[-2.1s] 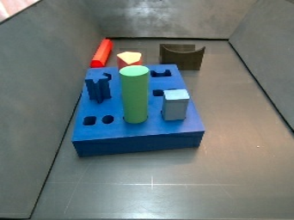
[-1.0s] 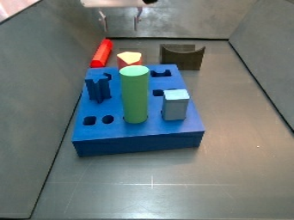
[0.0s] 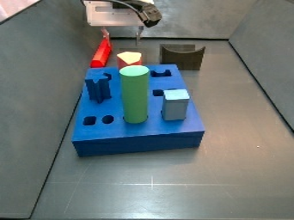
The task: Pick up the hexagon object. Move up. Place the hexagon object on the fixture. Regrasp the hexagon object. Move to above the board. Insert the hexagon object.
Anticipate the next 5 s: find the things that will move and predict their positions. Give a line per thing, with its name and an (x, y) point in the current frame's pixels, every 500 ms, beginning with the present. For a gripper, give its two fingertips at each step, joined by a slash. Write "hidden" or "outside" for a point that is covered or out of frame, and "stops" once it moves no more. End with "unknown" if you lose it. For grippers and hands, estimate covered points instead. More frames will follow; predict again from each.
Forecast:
red hexagonal peg: (102, 54) (102, 53) (102, 53) (102, 53) (103, 53) (104, 53) (110, 53) (111, 53) (110, 54) (109, 47) (108, 37)
gripper: (137, 46)/(113, 46) (134, 39)/(110, 39) (121, 42)/(97, 42) (126, 43)/(103, 43) (127, 47)/(104, 47) (127, 51)/(104, 50) (122, 52)/(108, 52) (122, 52)/(111, 52) (119, 53)/(109, 53) (119, 47)/(108, 47) (119, 36)/(107, 36)

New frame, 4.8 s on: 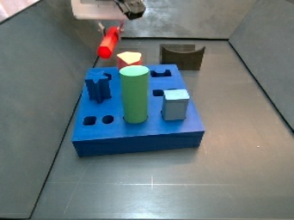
red hexagonal peg: (109, 42) (107, 30) (106, 18) (107, 9) (111, 2) (121, 3) (133, 3) (145, 1) (151, 1) (158, 1) (166, 1)
gripper: (119, 40)/(108, 40) (118, 30)/(107, 30) (117, 17)/(105, 17) (116, 1)/(103, 2) (124, 0)/(111, 2) (133, 2)/(119, 4) (144, 5)/(130, 7) (152, 4)/(138, 5) (159, 3)/(146, 3) (168, 3)/(154, 2) (175, 3)/(162, 2)

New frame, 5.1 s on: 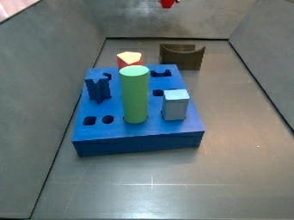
red hexagonal peg: (168, 1) (173, 1) (176, 1) (179, 11) (181, 30) (183, 42) (183, 44) stops
gripper: (177, 3)/(163, 2) (182, 3)/(169, 3) (185, 4)/(172, 4) (183, 24)/(171, 24) (184, 42)/(172, 42) (192, 52)/(170, 51) (197, 41)/(170, 40) (201, 24)/(172, 23) (208, 9)/(177, 6) outside outside

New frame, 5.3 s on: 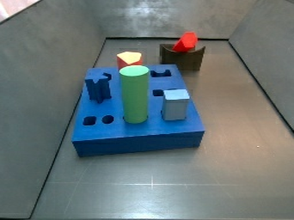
gripper: outside outside outside outside outside outside outside outside outside outside (207, 10)/(175, 9)

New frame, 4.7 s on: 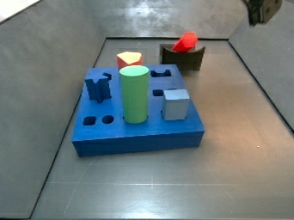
red hexagonal peg: (184, 45) (184, 45) (184, 45) (186, 40) (191, 30) (198, 14) (197, 3) hidden hidden hidden (138, 4)
gripper: outside (206, 18)/(174, 17) (203, 34)/(172, 34) (195, 45)/(178, 45) (198, 32)/(185, 32) (208, 13)/(192, 12) outside outside outside outside outside

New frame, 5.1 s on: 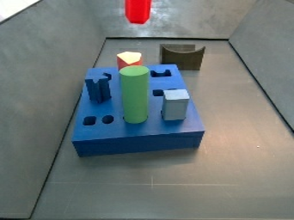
red hexagonal peg: (138, 4) (135, 8) (127, 10) (113, 15) (100, 26) (102, 37) (102, 42) (98, 43) (96, 46) (95, 51) (97, 56)
gripper: outside outside outside outside (105, 7)/(86, 4) (115, 23)/(97, 20) (113, 29)/(95, 26) (105, 28)/(89, 25) (105, 29)/(91, 26) (102, 39)/(86, 38) (105, 44)/(90, 42)

